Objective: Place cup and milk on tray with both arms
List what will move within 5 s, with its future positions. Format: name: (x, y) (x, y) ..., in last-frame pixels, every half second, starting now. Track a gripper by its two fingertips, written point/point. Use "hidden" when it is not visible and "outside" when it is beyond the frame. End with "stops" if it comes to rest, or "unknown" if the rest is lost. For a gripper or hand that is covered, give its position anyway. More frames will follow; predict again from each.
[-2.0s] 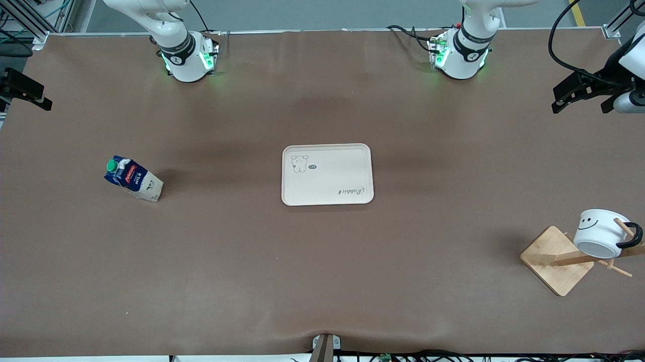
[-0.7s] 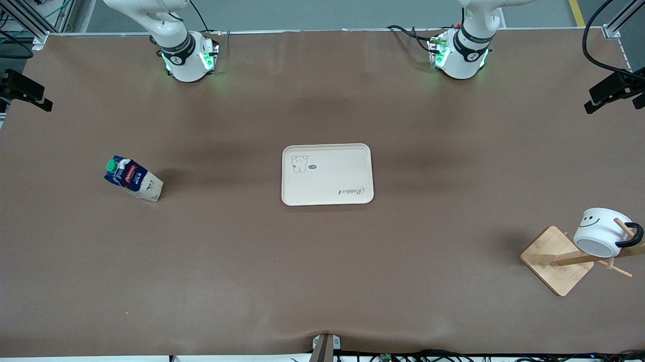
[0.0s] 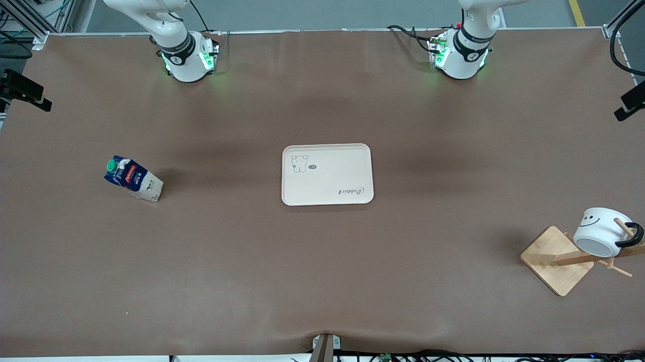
white smiley mug: (603, 233) (603, 233) (603, 233) (603, 233) (603, 233) (602, 234) (602, 235) (603, 236) (598, 231) (577, 220) (533, 214)
robot's left gripper: (617, 117)/outside (633, 153)/outside (614, 184)/outside (601, 197)/(630, 196) (595, 210)/(622, 214) (598, 219)/(624, 224) (596, 223)/(616, 227) (596, 227)/(600, 228) (593, 226)/(595, 227) (569, 210)/(571, 210) (520, 204)/(522, 205)
robot's right gripper: (6, 108)/(49, 108) (8, 111)/(51, 111) (12, 113)/(54, 112) (22, 123)/(62, 122) (30, 130)/(69, 130) (39, 125)/(75, 126) (50, 132)/(84, 133) (58, 145)/(90, 146) (63, 150)/(96, 151) (75, 171)/(106, 173) (94, 167)/(123, 170)

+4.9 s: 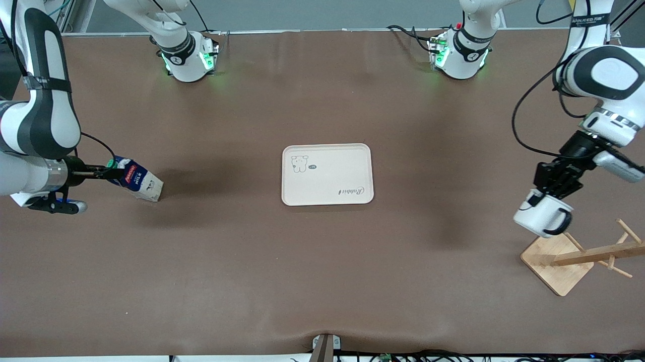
white smiley mug: (542, 215) (507, 209) (468, 199) (429, 195) (391, 191) hidden hidden hidden hidden hidden hidden
blue and white milk carton: (134, 179) (134, 179) (134, 179) (134, 178) (134, 177) (126, 179) (113, 182) (115, 170) (136, 162) (177, 155) (217, 155)
robot's left gripper: (534, 206)/(536, 207) (496, 199)/(498, 200) (457, 189)/(459, 189) (407, 190)/(409, 190) (370, 183)/(373, 183) (349, 179)/(352, 179) (336, 173)/(338, 172) (337, 166)/(338, 165) (340, 163)/(341, 162) (341, 165)/(345, 163) (333, 177)/(353, 165)
robot's right gripper: (91, 169)/(121, 172) (101, 163)/(129, 166) (106, 170)/(133, 174) (113, 170)/(136, 174) (117, 171)/(133, 173) (106, 164)/(122, 166) (89, 174)/(107, 175) (90, 160)/(110, 158) (108, 153)/(127, 152) (158, 144)/(177, 144) (198, 149)/(217, 148)

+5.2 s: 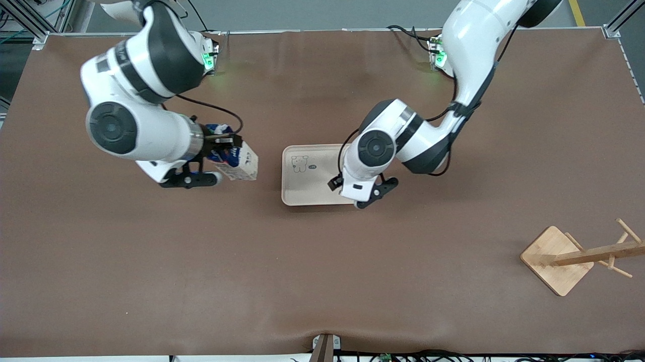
blue and white milk carton: (230, 155) (278, 159) hidden hidden hidden hidden hidden hidden hidden hidden (300, 163)
robot's left gripper: (337, 182)/(361, 167) (386, 194)/(412, 176) (470, 193)/(499, 173) (540, 173)/(575, 159) (567, 149)/(609, 141) (565, 116)/(609, 112) (540, 110)/(584, 107) (538, 112)/(582, 108) (536, 118)/(579, 114) stops
robot's right gripper: (214, 145)/(233, 144) (264, 148)/(282, 148) (287, 145)/(303, 144) (297, 152)/(313, 150) (293, 156)/(309, 154) (291, 158)/(319, 154) (289, 159)/(317, 155) (278, 157)/(308, 154) (277, 162)/(308, 159) (239, 181)/(274, 183) (181, 179)/(218, 181)

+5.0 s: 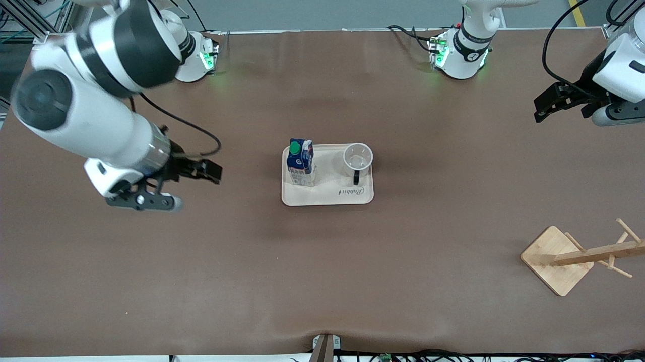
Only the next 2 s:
robot's right gripper: (180, 177)/(217, 180) (102, 144)/(143, 150) (30, 121)/(71, 130) (6, 126)/(47, 128) (14, 121)/(55, 120)

